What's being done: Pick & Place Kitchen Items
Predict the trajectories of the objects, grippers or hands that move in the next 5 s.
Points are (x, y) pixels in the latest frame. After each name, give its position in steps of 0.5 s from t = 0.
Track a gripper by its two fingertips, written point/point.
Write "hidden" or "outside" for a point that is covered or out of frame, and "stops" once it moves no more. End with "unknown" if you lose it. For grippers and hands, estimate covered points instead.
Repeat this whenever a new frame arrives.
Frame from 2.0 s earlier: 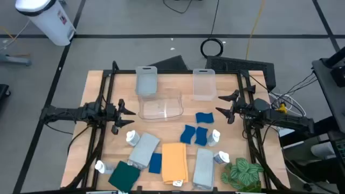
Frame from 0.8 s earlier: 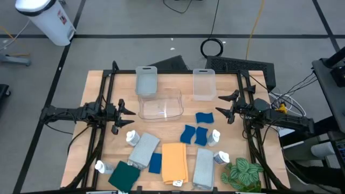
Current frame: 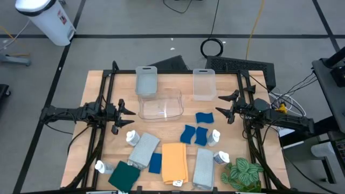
robot's left gripper: (136, 115)/(134, 122) (136, 115)/(134, 122) (136, 115)/(135, 122) (136, 115)/(134, 122) (136, 115)/(134, 122) (136, 115)/(134, 122) (136, 115)/(134, 122) (136, 115)/(134, 122) (133, 111)/(131, 118) (129, 115)/(124, 121) (139, 115)/(135, 125)

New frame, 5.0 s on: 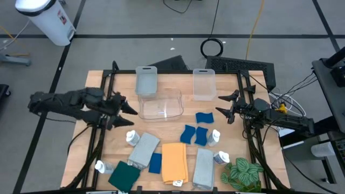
white plastic bottle: (133, 138) hidden hidden hidden hidden hidden (140, 118) (146, 88) (140, 68) (141, 70) (147, 70)
robot's left gripper: (139, 115)/(135, 125) (128, 123)/(133, 133) (123, 128)/(131, 137) (126, 131)/(132, 139) (127, 133)/(131, 139) (125, 131)/(128, 134) (134, 118)/(136, 122) (136, 85)/(139, 88) (132, 65)/(135, 67) (137, 64)/(140, 65) (144, 65)/(147, 67)

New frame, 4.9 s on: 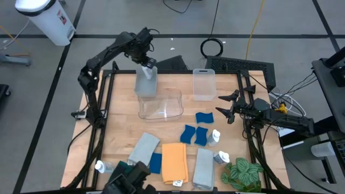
robot's left gripper: (143, 64)/(146, 66) (147, 66)/(150, 68) (147, 69)/(150, 71) (148, 69)/(151, 70) (150, 67)/(154, 70) (143, 66)/(146, 70) (125, 78)/(129, 82) (124, 110)/(125, 116) (118, 141)/(119, 148) (99, 148)/(105, 154) (91, 162)/(102, 168)

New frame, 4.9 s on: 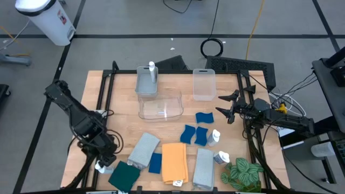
white plastic bottle: (105, 168) hidden hidden hidden hidden hidden (110, 149) (122, 132) (131, 117) (134, 112) (136, 108)
robot's left gripper: (91, 160)/(101, 167) (92, 166)/(103, 168) (92, 167)/(103, 170) (96, 167)/(105, 173) (96, 165)/(104, 171) (97, 164)/(100, 166) (99, 149)/(103, 151) (108, 134)/(111, 136) (122, 111)/(125, 113) stops

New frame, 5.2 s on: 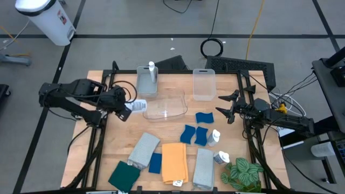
white plastic bottle: (136, 106) (136, 93) (133, 78) (133, 72) (139, 72) (144, 71) stops
robot's left gripper: (123, 108)/(126, 110) (125, 96)/(128, 98) (123, 82)/(127, 84) (124, 75)/(127, 77) (130, 72)/(133, 75) (133, 74)/(135, 77) (133, 70)/(137, 74) (132, 65)/(136, 71) (129, 59)/(134, 64) (131, 83)/(134, 88) (131, 93)/(133, 99)

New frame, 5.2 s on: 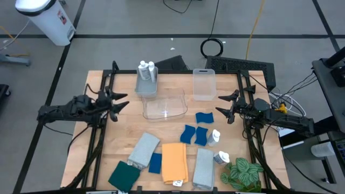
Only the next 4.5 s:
robot's left gripper: (128, 95)/(130, 102) (132, 101)/(133, 108) stops
robot's right gripper: (216, 108)/(218, 99) (216, 108)/(218, 99) (216, 108)/(218, 99) (220, 103)/(221, 95) (224, 104)/(223, 96) (218, 129)/(214, 117) (216, 143)/(214, 132) (216, 140)/(216, 131) (216, 137)/(216, 134) (216, 135)/(216, 132)

